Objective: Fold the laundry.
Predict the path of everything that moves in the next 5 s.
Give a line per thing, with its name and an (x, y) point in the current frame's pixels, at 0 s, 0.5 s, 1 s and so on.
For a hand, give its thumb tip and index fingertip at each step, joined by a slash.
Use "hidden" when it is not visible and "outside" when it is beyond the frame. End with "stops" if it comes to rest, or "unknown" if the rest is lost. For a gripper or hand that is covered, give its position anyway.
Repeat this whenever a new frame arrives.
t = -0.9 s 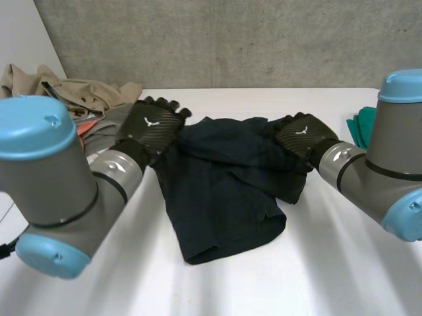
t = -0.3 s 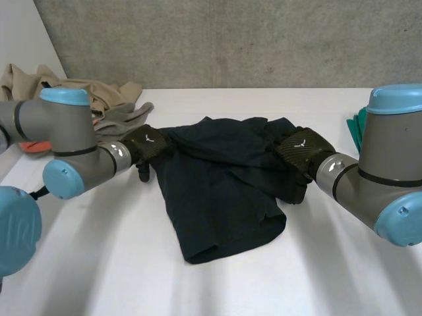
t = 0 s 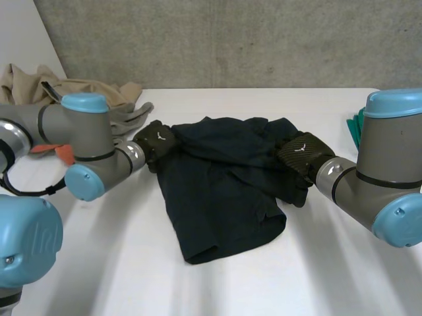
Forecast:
dark navy shorts: (227, 183) (187, 109) (228, 162) (228, 162) (226, 155) (232, 101) (231, 173) (230, 195) stops
left robot hand: (154, 171)/(177, 146) (158, 39)/(171, 14) (204, 176)/(247, 122) (197, 161)/(225, 127) (196, 144)/(215, 124) outside (156, 85)/(163, 24) (157, 154)/(172, 99) (157, 240)/(184, 193) (157, 258)/(179, 227) (153, 267)/(186, 217)
right robot hand: (299, 203)/(274, 153) (306, 194)/(278, 142) (325, 178)/(302, 124) (300, 195)/(279, 157) (287, 185)/(272, 159) outside (290, 100)/(284, 45) (298, 149)/(285, 102) (308, 210)/(287, 173) (313, 231)/(288, 199) (326, 211)/(302, 179)

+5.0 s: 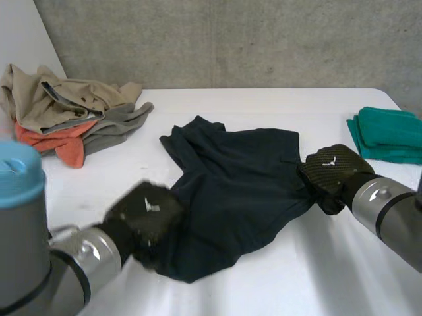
dark navy shorts: (231, 197) (231, 197) (230, 151) (228, 105) (228, 100) (225, 182) (219, 211) (218, 213) stops
left robot hand: (153, 267)/(186, 217) (162, 280)/(189, 238) (144, 163)/(164, 133) (127, 46)/(140, 28) (129, 76)/(140, 57) (124, 241)/(154, 211) (148, 194)/(176, 154) (164, 167)/(184, 140) (157, 163)/(174, 142) (132, 186)/(154, 135) (131, 315)/(160, 262)
right robot hand: (326, 211)/(302, 179) (328, 216)/(303, 186) (326, 151)/(306, 123) (324, 87)/(309, 60) (299, 86)/(285, 61) (317, 221)/(286, 196) (315, 254)/(284, 228) (313, 254)/(285, 225) (309, 252)/(282, 224) (305, 246)/(279, 216) (314, 237)/(289, 201)

